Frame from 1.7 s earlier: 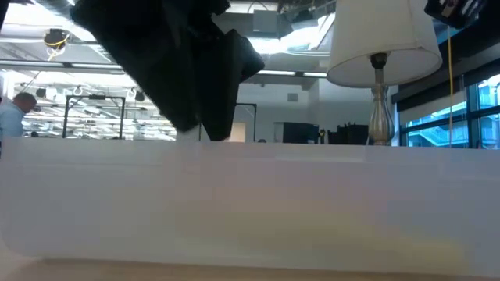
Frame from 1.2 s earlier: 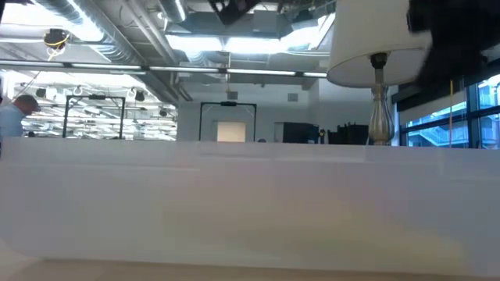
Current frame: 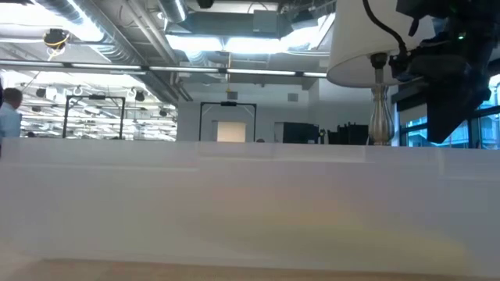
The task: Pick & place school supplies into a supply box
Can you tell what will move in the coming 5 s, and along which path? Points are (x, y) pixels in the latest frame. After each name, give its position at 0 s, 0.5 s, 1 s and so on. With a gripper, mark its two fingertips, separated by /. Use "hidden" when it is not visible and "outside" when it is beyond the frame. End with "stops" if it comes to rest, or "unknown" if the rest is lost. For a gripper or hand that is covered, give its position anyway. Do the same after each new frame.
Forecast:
robot's right gripper: (431, 142)/(437, 143) (436, 159)/(443, 159) (441, 178)/(448, 178) (440, 183)/(447, 184) (435, 183)/(442, 184) (436, 183)/(442, 184) (437, 183)/(442, 184) (436, 183)/(441, 184) (434, 183)/(444, 184) (437, 193)/(446, 192) (446, 203)/(455, 201)

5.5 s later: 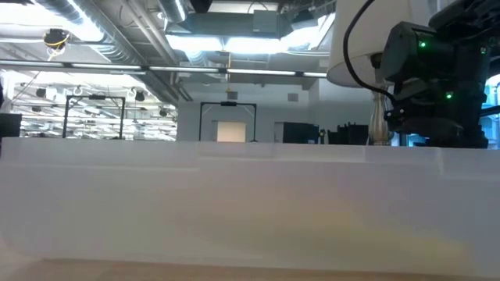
orange pencil: hidden hidden hidden hidden (361, 57) (389, 130) (367, 169) (336, 193) (323, 201) stops
robot's right gripper: (448, 204)/(451, 203) (449, 199)/(450, 199) (424, 146)/(424, 146) (425, 47)/(425, 50) outside outside outside outside outside outside outside

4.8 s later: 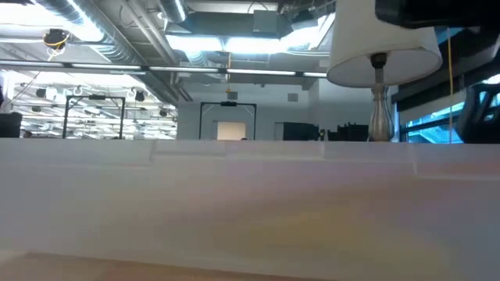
robot's left gripper: outside outside outside outside outside outside outside outside outside (90, 78)/(112, 72) (30, 113)/(52, 119)
robot's right gripper: outside outside outside outside outside outside/(462, 22) (437, 11)/(426, 29) (416, 24)/(407, 40) (418, 36)/(409, 52) (420, 48)/(412, 63) (425, 46)/(416, 61)

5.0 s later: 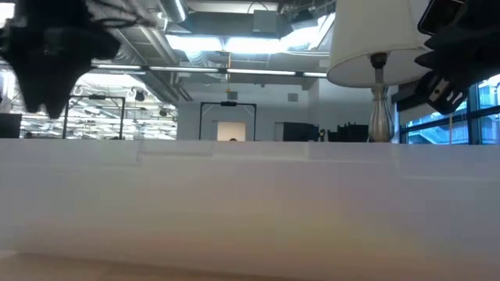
dark pen: hidden hidden hidden hidden hidden hidden hidden (119, 16) (170, 8) (225, 34) (259, 85)
robot's left gripper: (30, 113)/(52, 119) (30, 158)/(63, 155) (17, 180)/(51, 182) (15, 198)/(40, 200) (24, 199)/(38, 200) (28, 198)/(35, 199) (28, 183)/(32, 183) (117, 82)/(120, 77) outside (214, 73)/(212, 69) (199, 150)/(195, 150)
robot's right gripper: (425, 46)/(416, 61) (429, 42)/(420, 58) (429, 42)/(420, 58) (429, 43)/(420, 59) (429, 43)/(420, 59) (430, 44)/(420, 59) (430, 44)/(420, 59) (430, 44)/(420, 60) (429, 41)/(420, 57) (441, 40)/(431, 57) (441, 43)/(432, 60)

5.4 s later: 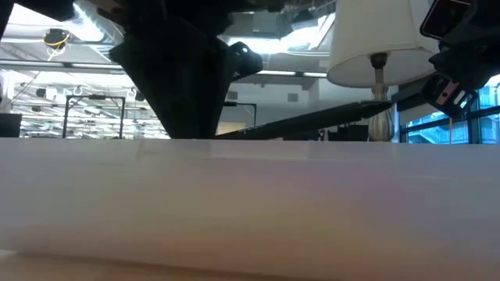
robot's left gripper: (203, 150)/(197, 150) (202, 152)/(196, 152) (186, 190)/(179, 192) (184, 187)/(167, 189) (169, 110)/(155, 105) (178, 101)/(181, 105) (176, 103)/(184, 111) (158, 102)/(173, 112) (135, 104)/(153, 112) (144, 151)/(171, 145) (132, 173)/(161, 166)
robot's right gripper: (441, 43)/(431, 60) (441, 43)/(431, 60) (441, 45)/(432, 61) (441, 45)/(432, 61) (442, 48)/(432, 64) (443, 52)/(433, 68) (444, 55)/(434, 71) (436, 57)/(428, 73) stops

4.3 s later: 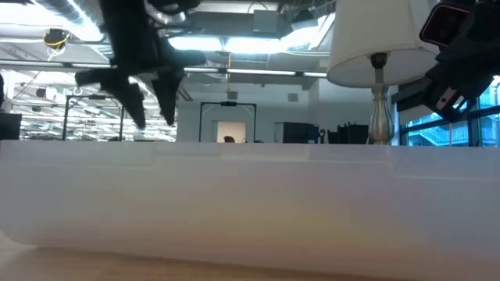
robot's left gripper: (146, 128)/(171, 125) (129, 166)/(158, 160) (131, 174)/(160, 168) (124, 185)/(154, 181) (106, 183)/(136, 186) (108, 186)/(138, 187) (110, 186)/(140, 187) (112, 185)/(141, 187) (117, 186)/(137, 187) (126, 186)/(135, 186) (129, 185)/(135, 186)

